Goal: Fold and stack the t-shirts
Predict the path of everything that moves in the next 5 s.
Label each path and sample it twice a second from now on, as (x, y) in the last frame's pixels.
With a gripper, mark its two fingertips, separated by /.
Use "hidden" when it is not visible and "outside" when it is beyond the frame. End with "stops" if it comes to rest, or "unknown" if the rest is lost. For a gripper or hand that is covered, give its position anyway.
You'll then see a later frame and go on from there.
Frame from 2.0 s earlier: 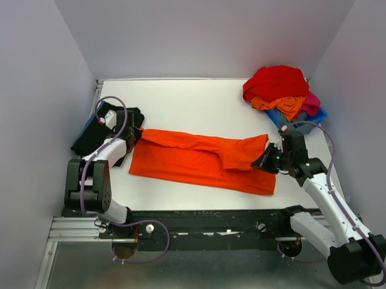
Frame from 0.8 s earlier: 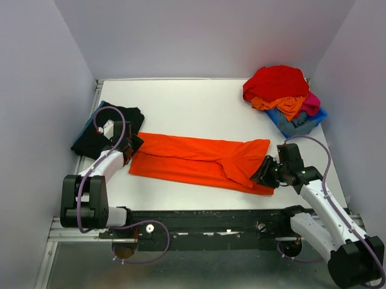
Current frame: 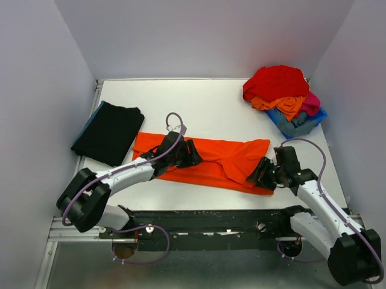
robot's left gripper: (193, 161)/(202, 160) (205, 160)/(213, 159) (195, 152)/(202, 150) (194, 151)/(201, 149) (195, 152)/(202, 151) (204, 156)/(210, 155) (220, 162)/(225, 163) (230, 159)/(235, 161) (230, 162)/(232, 162) (225, 163)/(225, 163) (221, 165)/(221, 165)
robot's right gripper: (247, 179)/(256, 184) (244, 168)/(249, 169) (222, 174)/(229, 173) (229, 176)/(231, 176) (229, 166)/(229, 166) (233, 153)/(243, 152) (239, 163)/(247, 163) (244, 163)/(251, 164) (245, 164)/(251, 166) (241, 180)/(250, 182) (238, 181)/(244, 183)

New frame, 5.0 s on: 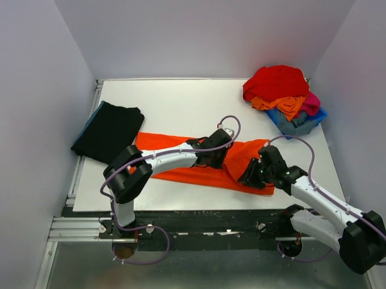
robot's left gripper: (221, 166)/(221, 166) (218, 165)/(222, 168) (222, 167)/(227, 169) (224, 166)/(224, 166) (216, 169)/(216, 169) (217, 169)/(217, 169) (208, 168)/(213, 171) (213, 156)/(216, 157) (223, 163)/(226, 164) (222, 160)/(225, 161) (216, 157)/(220, 158)
robot's right gripper: (238, 180)/(244, 183) (240, 181)/(240, 181) (240, 180)/(240, 180) (244, 179)/(244, 179) (243, 178)/(243, 178) (242, 189)/(242, 190) (246, 174)/(250, 177) (246, 188)/(246, 188) (247, 181)/(247, 181) (237, 186)/(237, 186) (242, 176)/(242, 176)

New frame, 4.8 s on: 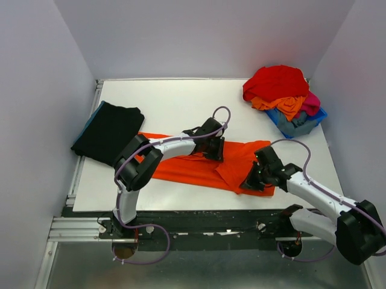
orange t-shirt: (206, 164) (206, 164) (206, 164) (202, 161) (201, 161) (200, 162) (200, 163) (200, 163) (200, 160) (203, 148) (204, 141)
robot's left gripper: (220, 160)/(223, 160) (200, 144)/(200, 144) (161, 144)/(161, 144) (160, 149)/(160, 149) (178, 175)/(178, 175) (188, 191)/(188, 191) (170, 146)/(182, 141) (174, 149)/(185, 145) (181, 141)/(181, 141) (178, 126)/(178, 126) (178, 115)/(181, 114)
robot's right gripper: (241, 186)/(241, 186) (247, 170)/(247, 170) (250, 169)/(250, 169) (244, 164)/(244, 164) (223, 138)/(223, 138) (214, 127)/(214, 127) (225, 136)/(233, 139) (227, 152)/(236, 158) (226, 146)/(226, 146) (223, 114)/(223, 114) (223, 117)/(232, 122)

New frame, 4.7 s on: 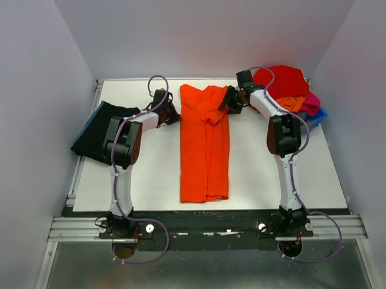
robot's left gripper: (180, 118)/(180, 118) (174, 122)/(180, 118) (184, 108)/(191, 105) (188, 103)/(194, 99) (186, 101)/(191, 97) (187, 101)/(192, 96) (187, 101)/(192, 96) (187, 101)/(192, 96) (187, 100)/(192, 96) (187, 100)/(192, 96) (182, 102)/(193, 95)
robot's right gripper: (219, 109)/(227, 113) (226, 133)/(236, 138) (217, 167)/(225, 168) (199, 180)/(206, 179) (202, 187)/(205, 187) (201, 190)/(205, 190) (203, 189)/(205, 189) (203, 190)/(204, 190) (201, 190)/(201, 190) (201, 195)/(201, 195) (206, 186)/(213, 186)

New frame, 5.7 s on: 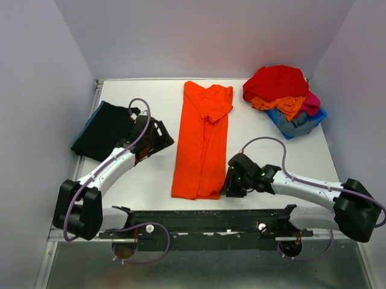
orange t-shirt: (203, 141) (203, 141) (203, 141) (203, 140) (204, 133) (205, 126) (206, 120) stops
robot's left gripper: (159, 148)/(173, 141) (162, 164)/(175, 158) (163, 186)/(175, 181) (172, 194)/(175, 193) (184, 179)/(184, 179) (181, 133)/(181, 133) (185, 116)/(185, 116) (184, 113)/(184, 113) (177, 118)/(188, 110) (175, 146)/(184, 141) (174, 147)/(183, 142)
robot's right gripper: (220, 192)/(227, 194) (220, 190)/(225, 192) (221, 196)/(221, 196) (221, 196)/(221, 196) (225, 185)/(225, 185) (229, 138)/(229, 138) (229, 125)/(229, 125) (228, 120)/(228, 120) (227, 121)/(236, 126) (228, 148)/(233, 151) (226, 148)/(231, 151)

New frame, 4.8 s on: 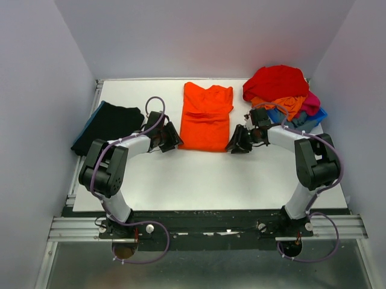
orange t-shirt: (206, 118) (206, 118) (206, 118) (206, 118) (206, 125) (206, 137) (206, 136) (205, 131) (204, 126) stops
robot's left gripper: (174, 147)/(183, 142) (174, 147)/(182, 143) (175, 148)/(182, 144) (180, 146)/(181, 145) (180, 149)/(180, 149) (181, 165)/(181, 165) (177, 135)/(177, 135) (180, 113)/(180, 113) (176, 113)/(186, 106) (173, 122)/(183, 116) (175, 121)/(184, 116)
robot's right gripper: (226, 149)/(231, 152) (224, 150)/(228, 151) (226, 152)/(226, 152) (226, 151)/(226, 151) (229, 150)/(229, 150) (239, 165)/(239, 165) (233, 131)/(233, 131) (230, 112)/(230, 112) (225, 113)/(235, 118) (228, 116)/(238, 121) (224, 118)/(232, 122)

